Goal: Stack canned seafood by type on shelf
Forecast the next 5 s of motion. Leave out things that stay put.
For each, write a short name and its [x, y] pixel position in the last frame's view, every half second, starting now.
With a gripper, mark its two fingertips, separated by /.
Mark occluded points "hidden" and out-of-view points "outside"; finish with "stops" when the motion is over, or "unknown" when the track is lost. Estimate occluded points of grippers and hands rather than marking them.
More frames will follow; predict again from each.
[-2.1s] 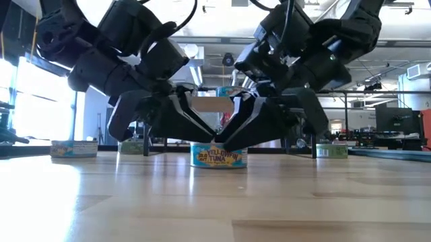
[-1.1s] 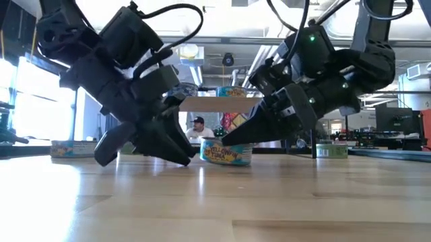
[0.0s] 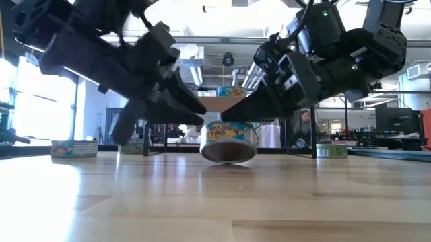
teal yellowfin tuna can: [228, 142] [228, 140] [227, 137] [224, 137] [223, 136] [225, 137] [231, 115] [241, 78] [243, 60] [232, 69] hidden
robot's left gripper: [205, 113]/[202, 122] [208, 121]/[201, 141] [209, 127]/[207, 142] [205, 132]/[205, 140] [205, 131]/[204, 140] [205, 131]/[204, 141] [206, 134]/[205, 145] [188, 156]/[186, 168] [188, 156]/[186, 168] [179, 64]/[180, 65] [163, 19]/[165, 12]
robot's right gripper: [222, 118]/[222, 118] [218, 112]/[218, 112] [217, 108]/[217, 108] [215, 89]/[214, 92] [226, 97]/[224, 107] [226, 117]/[225, 119] [237, 122]/[237, 122] [254, 97]/[254, 97] [239, 5]/[239, 5] [232, 52]/[232, 52] [230, 82]/[230, 82]

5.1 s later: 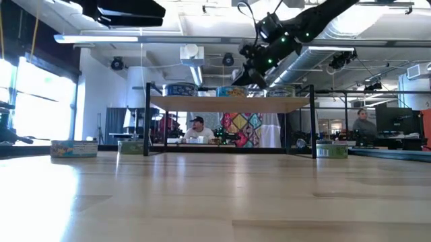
green albacore tuna can: [331, 151] [331, 151] [331, 151] [331, 151] [331, 151] [331, 151] [331, 151] [331, 151] [333, 152] [335, 152] [322, 154]
robot's left gripper: [163, 22]/[165, 15] [163, 24]/[166, 19] [164, 24]/[166, 20] [168, 27]/[170, 24] [166, 36]/[167, 33] stops
robot's right gripper: [231, 85]/[231, 85] [228, 86]/[228, 86] [227, 81]/[228, 80] [226, 55]/[227, 58] [294, 20]/[287, 26] [402, 101]/[400, 101] [353, 124]/[353, 124] [338, 133]/[338, 133] [339, 143]/[339, 143] [350, 153]/[350, 153] [348, 150]/[348, 150]

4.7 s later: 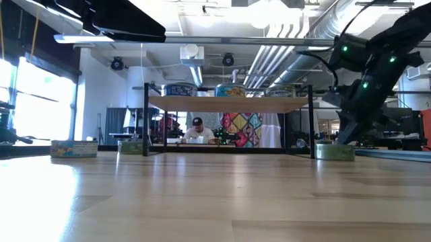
green albacore tuna can: [335, 153] [313, 155] [294, 156] [285, 156] [285, 156] [279, 156] [272, 155] [257, 137] [259, 130] [261, 141] [250, 139]
robot's left gripper: [166, 38]/[165, 34] [166, 39]/[165, 33] [166, 38]/[166, 32] [166, 39]/[165, 32] [168, 42]/[169, 35] [175, 43]/[179, 36] [176, 44]/[176, 50] [218, 92]/[216, 111] [234, 111]/[231, 127] [233, 112]/[228, 129] [243, 129]/[241, 149]
robot's right gripper: [346, 153]/[346, 153] [338, 145]/[338, 145] [234, 97]/[234, 97] [283, 74]/[281, 76] [297, 115]/[288, 116] [288, 163]/[281, 155] [273, 151]/[273, 151] [251, 109]/[251, 109] [248, 101]/[248, 101] [252, 116]/[252, 116] [236, 101]/[236, 101]

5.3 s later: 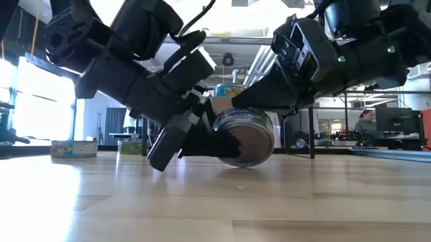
green albacore tuna can: [243, 137] [242, 135] [239, 135] [254, 94] [274, 45] [272, 75] [269, 89] stops
robot's left gripper: [237, 142]/[236, 156] [235, 148]/[235, 158] [233, 151]/[233, 161] [201, 127]/[198, 138] [230, 113]/[233, 120] [233, 121]/[237, 128] stops
robot's right gripper: [233, 104]/[233, 105] [246, 98]/[242, 97] [236, 133]/[229, 124] [259, 100]/[256, 94] [276, 36]/[275, 32] [266, 74]/[266, 70] [266, 87]/[266, 82] [270, 78]/[270, 72] [274, 74]/[275, 69] [259, 75]/[259, 73] [267, 83]/[268, 78]

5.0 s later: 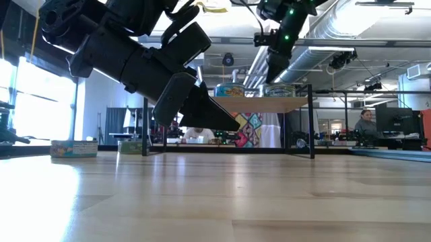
robot's left gripper: [233, 121]/[237, 128] [233, 121]/[237, 128] [233, 119]/[236, 125] [234, 118]/[238, 125] [240, 109]/[245, 114] [249, 97]/[254, 98] [249, 96]/[254, 96] [247, 78]/[250, 81] [211, 30]/[213, 37] [183, 38]/[182, 42] [251, 68]/[251, 68]
robot's right gripper: [267, 83]/[268, 78] [265, 75]/[267, 72] [274, 45]/[265, 51] [299, 90]/[286, 100] [326, 20]/[302, 49] outside outside outside [317, 147]/[317, 147] [207, 95]/[207, 95] [274, 52]/[274, 52]

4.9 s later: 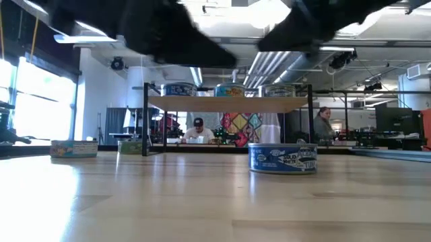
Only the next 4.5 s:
dark blue albacore tuna can: [283, 159] [277, 158] [267, 156] [238, 150] [206, 121] [185, 91] [162, 153] [162, 153] [162, 153] [172, 153]
robot's left gripper: [235, 65]/[235, 65] [295, 122]/[287, 129] [265, 153]/[260, 161] [224, 148]/[224, 148] [197, 112]/[197, 112] [181, 38]/[181, 38] [177, 29]/[177, 29] [174, 74]/[174, 74] [171, 125]/[166, 136] [166, 158]/[164, 164]
robot's right gripper: [253, 48]/[253, 48] [298, 72]/[298, 72] [302, 84]/[302, 84] [302, 83]/[302, 83] [302, 83]/[302, 83] [302, 83]/[302, 83] [302, 83]/[302, 83] [301, 82]/[301, 82] [300, 80]/[300, 80] [299, 79]/[299, 79]

